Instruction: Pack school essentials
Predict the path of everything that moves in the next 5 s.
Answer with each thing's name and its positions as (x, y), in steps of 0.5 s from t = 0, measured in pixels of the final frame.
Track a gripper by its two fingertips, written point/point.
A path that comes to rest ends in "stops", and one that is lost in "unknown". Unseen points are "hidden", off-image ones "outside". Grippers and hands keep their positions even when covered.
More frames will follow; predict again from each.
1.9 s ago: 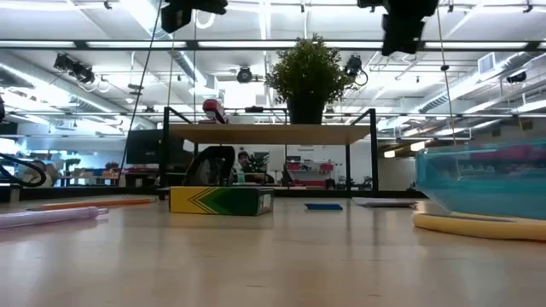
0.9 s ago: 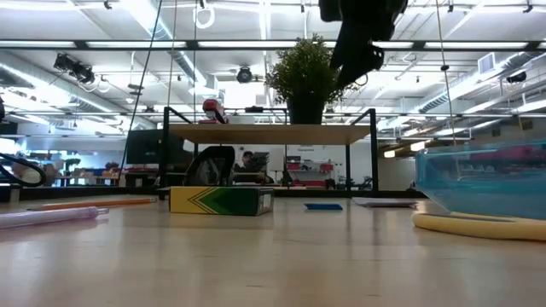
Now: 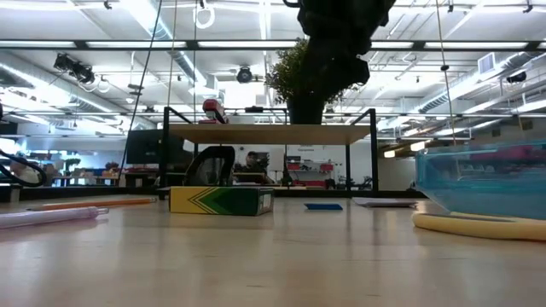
purple mechanical pencil: (38, 218) (38, 218) (38, 218) (38, 218) (38, 218) (38, 218) (37, 218) (53, 219) (84, 223) (91, 224) (96, 225)
robot's left gripper: outside (156, 49)/(150, 28) (275, 90)/(276, 63) (140, 116)/(159, 96) (35, 182)/(68, 179) (64, 218)/(97, 217) (56, 234)/(64, 234) (116, 195)/(120, 194) (254, 76)/(255, 75) (170, 112)/(181, 91) (172, 228)/(196, 217)
robot's right gripper: (301, 81)/(315, 101) (332, 14)/(341, 50) outside/(425, 21) outside/(449, 32) (455, 3)/(444, 34) outside/(448, 32) (455, 2)/(446, 33) (453, 3)/(445, 34) outside/(454, 27) outside/(460, 31) (475, 5)/(465, 34)

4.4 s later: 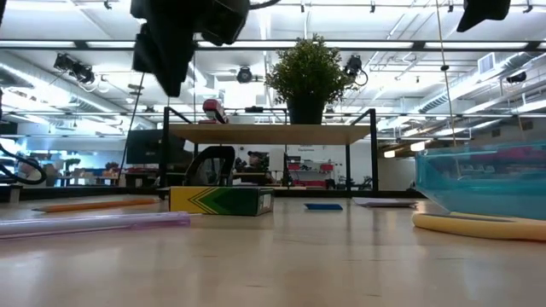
purple mechanical pencil: (90, 223) (95, 225) (98, 226) (98, 226) (98, 226) (98, 226) (98, 226) (100, 226) (104, 225) (145, 205) (292, 114)
robot's left gripper: (174, 98)/(181, 82) (169, 211)/(193, 197) (156, 251)/(165, 250) (183, 160)/(180, 143) (134, 196)/(107, 196) (162, 197)/(147, 193) (156, 201)/(146, 196) (138, 252)/(124, 254) (142, 261)/(137, 263) (194, 217)/(191, 218) (341, 87)/(343, 82)
robot's right gripper: outside/(461, 30) (470, 3)/(462, 33) (489, 2)/(480, 34) (489, 1)/(480, 34) (480, 8)/(474, 37) (476, 11)/(471, 38) (473, 14)/(468, 39) (475, 15)/(469, 40) (474, 15)/(469, 40) (474, 15)/(469, 40) (486, 12)/(478, 39)

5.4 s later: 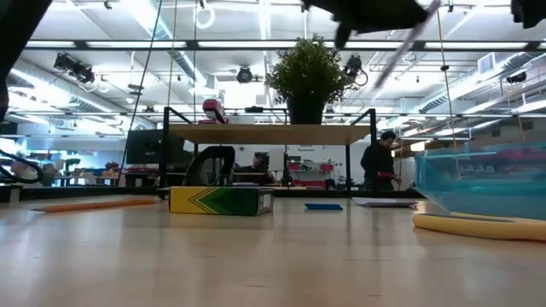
purple mechanical pencil: (409, 41) (467, 97) (503, 207) (503, 206) (503, 206) (503, 206) (503, 206) (499, 206) (465, 166) (415, 120) (421, 16)
translucent blue pencil box: (508, 182) (508, 184) (508, 188) (508, 183) (508, 183) (508, 182) (508, 182) (497, 186) (452, 145) (400, 98) (359, 60)
robot's left gripper: (426, 19)/(430, 13) (499, 39)/(504, 33) (494, 122)/(505, 117) (411, 61)/(425, 42) (307, 15)/(312, 5) outside outside outside outside outside outside
robot's right gripper: outside/(536, 23) outside outside/(543, 22) outside/(535, 26) (513, 108)/(519, 130) outside (532, 196)/(533, 196) (509, 196)/(509, 196) (402, 150)/(401, 151) (324, 118)/(324, 120) (314, 2)/(313, 12)

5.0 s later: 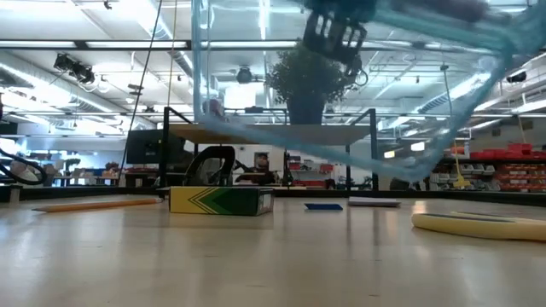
purple mechanical pencil: (427, 5) (343, 166) (329, 196) (320, 216) (316, 222) stops
translucent blue pencil box: (363, 55) (303, 127) (297, 150) (295, 168) (294, 173) stops
robot's right gripper: outside/(314, 9) (271, 142)/(271, 148) (250, 174)/(251, 177) (267, 67)/(271, 93) (321, 118)/(320, 126) (325, 164)/(323, 169) (324, 180)/(324, 183) (320, 210)/(320, 211) (334, 220)/(333, 220) (321, 145)/(321, 145) (348, 188)/(345, 188)

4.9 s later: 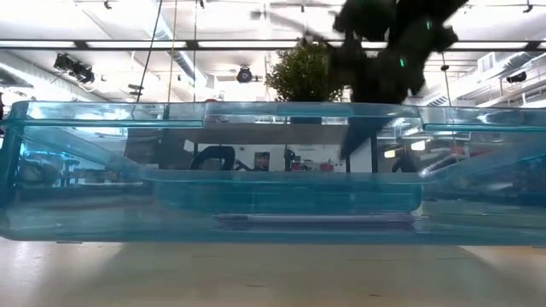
translucent blue pencil box: (294, 173) (291, 173) (287, 172) stops
blue eraser: (323, 206) (333, 206) (342, 205) (339, 161) (374, 51) (380, 59) (400, 168) (404, 214) (399, 217) stops
robot's left gripper: outside outside outside outside outside outside outside (178, 6)/outside (130, 33)/(142, 21) (121, 161)/(144, 155) (110, 192)/(131, 192)
robot's right gripper: (344, 162)/(342, 164) (340, 215)/(339, 213) (349, 224)/(348, 223) (337, 173)/(338, 174) (370, 29)/(364, 46) (377, 28)/(370, 52) (434, 103)/(419, 136) (374, 86)/(373, 123) (371, 65)/(379, 85) (411, 35)/(409, 61) (435, 27)/(431, 53)

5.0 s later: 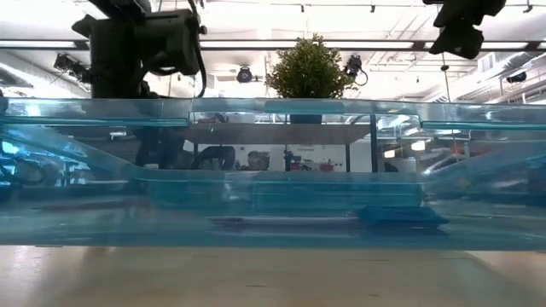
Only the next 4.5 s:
orange wooden pencil: (96, 206) (96, 206) (96, 206) (117, 183) (167, 127) (217, 70) (273, 70) (264, 174) (263, 218) (264, 219)
robot's left gripper: (109, 191)/(130, 192) (122, 202)/(139, 202) (116, 212)/(127, 212) (122, 209)/(124, 209) (160, 172)/(162, 171) (237, 83)/(239, 80) (309, 61)/(313, 55) (313, 83)/(321, 68) (293, 93)/(322, 46) (135, 85)/(163, 70)
robot's right gripper: (436, 26)/(431, 53) (432, 29)/(429, 54) (432, 31)/(430, 55) (431, 33)/(428, 56) (430, 35)/(426, 57) (432, 37)/(427, 58) (431, 39)/(426, 60) (433, 42)/(428, 62) (435, 48)/(430, 66) (431, 54)/(428, 69)

